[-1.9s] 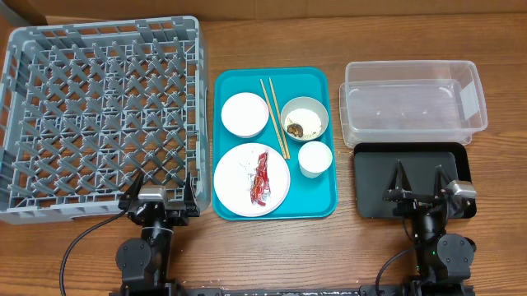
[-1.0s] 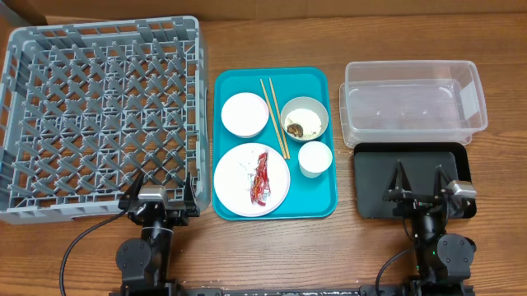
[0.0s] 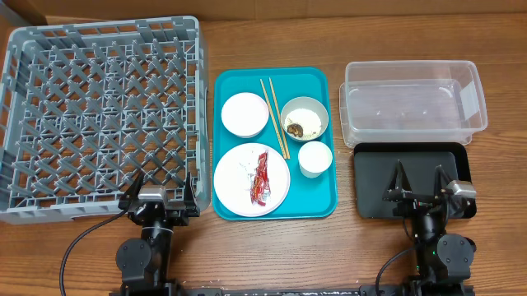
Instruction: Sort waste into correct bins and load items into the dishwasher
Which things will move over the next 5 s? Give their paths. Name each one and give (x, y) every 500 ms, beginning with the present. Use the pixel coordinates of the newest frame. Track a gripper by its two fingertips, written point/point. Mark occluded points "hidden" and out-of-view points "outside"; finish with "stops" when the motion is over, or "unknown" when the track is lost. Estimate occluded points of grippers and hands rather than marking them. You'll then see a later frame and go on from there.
red wrapper: (260, 178) (260, 178) (260, 178) (260, 178) (260, 178) (260, 178) (260, 178) (260, 179) (267, 173) (301, 137) (334, 102)
crumpled white napkin: (249, 169) (249, 169) (249, 169) (249, 169) (249, 169) (249, 169) (249, 169) (249, 169) (254, 161) (283, 121) (312, 82)
robot's right gripper: (398, 163)/(438, 168) (393, 164)/(432, 166) (379, 171)/(418, 165) (375, 166)/(416, 152) (313, 138)/(346, 126) (242, 155)/(268, 142) (241, 160)/(274, 158) (244, 168)/(278, 169) (254, 170)/(262, 171) (253, 154)/(253, 154) (333, 81)/(333, 81)

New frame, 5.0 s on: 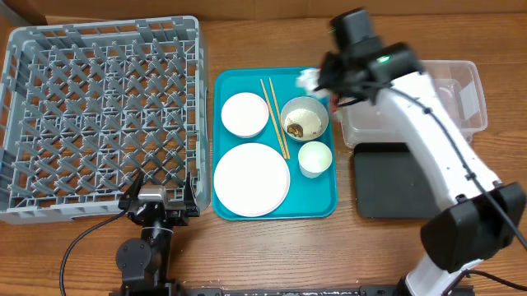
red wrapper: (334, 102) (393, 100) (394, 110) stops
crumpled white napkin: (312, 82) (376, 79) (366, 99) (366, 99) hidden hidden (366, 99) (366, 99) (366, 99) (366, 99) hidden
grey bowl: (304, 119) (304, 119) (304, 119) (304, 119) (304, 119) (304, 119) (304, 119) (305, 116) (306, 112) (311, 107) (332, 97)
white rice: (304, 123) (304, 123) (304, 123) (304, 123) (304, 123) (304, 123) (304, 123) (305, 120) (306, 116) (312, 112) (335, 102)
brown food scrap: (295, 129) (295, 129) (295, 129) (295, 129) (295, 129) (295, 129) (295, 129) (297, 126) (300, 122) (307, 117) (330, 108)
robot's right gripper: (333, 81)/(333, 81) (396, 80)/(397, 80) (379, 80)/(414, 101) (322, 86)/(362, 94) (281, 96)/(315, 97) (276, 93)/(300, 96) (277, 113)/(292, 116) (284, 113)/(288, 114) (287, 113)/(287, 113) (286, 88)/(286, 88) (310, 87)/(310, 87)

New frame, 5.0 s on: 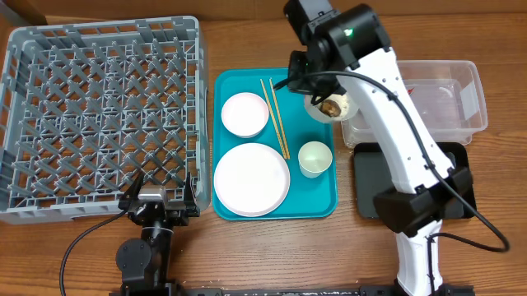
grey bowl: (332, 97) (385, 139) (399, 166) (400, 169) (397, 168) (392, 164) (392, 163) (393, 161) (396, 152) (398, 142) (401, 132)
white rice: (335, 102) (386, 145) (403, 171) hidden hidden (396, 194) (395, 194) (394, 193) (394, 191) (393, 188) (393, 186)
brown food scrap: (330, 108) (381, 152) (398, 178) hidden hidden (404, 183) stops
robot's right gripper: (310, 87)/(310, 87) (367, 127)/(367, 127) (379, 151)/(379, 151) (395, 156)/(395, 156) (404, 156)/(404, 156) (406, 151)/(406, 151) (411, 147)/(411, 147) (409, 149)/(409, 149) (405, 134)/(405, 134) (344, 116)/(344, 116) (401, 120)/(401, 120)

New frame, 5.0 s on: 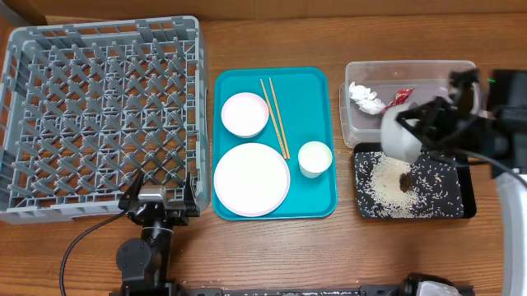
grey bowl: (401, 132) (389, 150) (385, 157) (373, 149) (353, 136) (332, 122) (317, 115) (306, 116) (301, 118) stops
robot's right gripper: (401, 120)/(401, 120) (403, 145)/(403, 145) (402, 143)/(402, 143) (399, 142)/(398, 142) (352, 106)/(352, 106) (306, 103)/(306, 103) (298, 108)/(298, 108) (285, 120)/(285, 120) (270, 116)/(291, 110) (307, 113)/(334, 115) (319, 147)/(341, 150)

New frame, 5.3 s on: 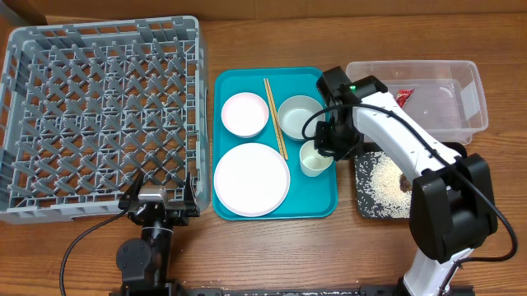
white cup: (315, 158) (308, 137) (292, 118) (278, 111) (264, 118) (244, 132) (230, 142) (228, 146) (226, 145) (221, 136) (185, 95)
robot's left gripper: (143, 174)/(187, 174) (147, 175)/(191, 176) (176, 140)/(212, 143) (231, 152)/(233, 123) (238, 147)/(235, 130) (239, 149)/(235, 134) (239, 150)/(235, 133) (239, 150)/(235, 133) (239, 147)/(236, 136) (233, 135)/(231, 129) (172, 84)/(171, 87)
robot's right gripper: (327, 156)/(331, 157) (324, 153)/(324, 153) (307, 118)/(307, 118) (290, 107)/(290, 107) (289, 125)/(289, 125) (260, 132)/(260, 132) (243, 141)/(243, 141) (241, 145)/(241, 145) (241, 144)/(241, 144) (258, 128)/(263, 126) (273, 127)/(288, 129)

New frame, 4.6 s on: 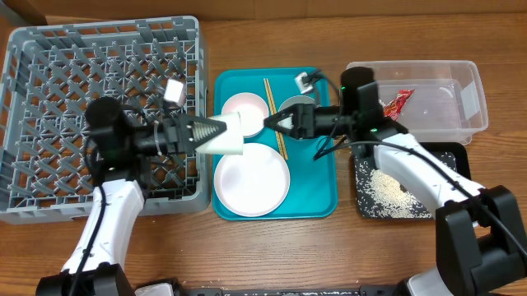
white cup: (220, 134) (176, 85) (137, 38) (124, 19) (140, 72) (156, 124) (163, 154) (167, 164) (173, 167) stops
robot's left gripper: (225, 125)/(223, 124) (160, 72)/(159, 74) (137, 29)/(134, 25) outside (117, 30)/(122, 7) (143, 120)/(169, 108) (155, 161)/(180, 152) (152, 161)/(177, 153) (159, 163)/(184, 157) (154, 170)/(189, 162) (154, 124)/(190, 116)
robot's right gripper: (266, 123)/(272, 122) (274, 127)/(292, 129) (275, 128)/(299, 130) (278, 128)/(305, 131) (279, 128)/(306, 131) (279, 130)/(306, 133) stops

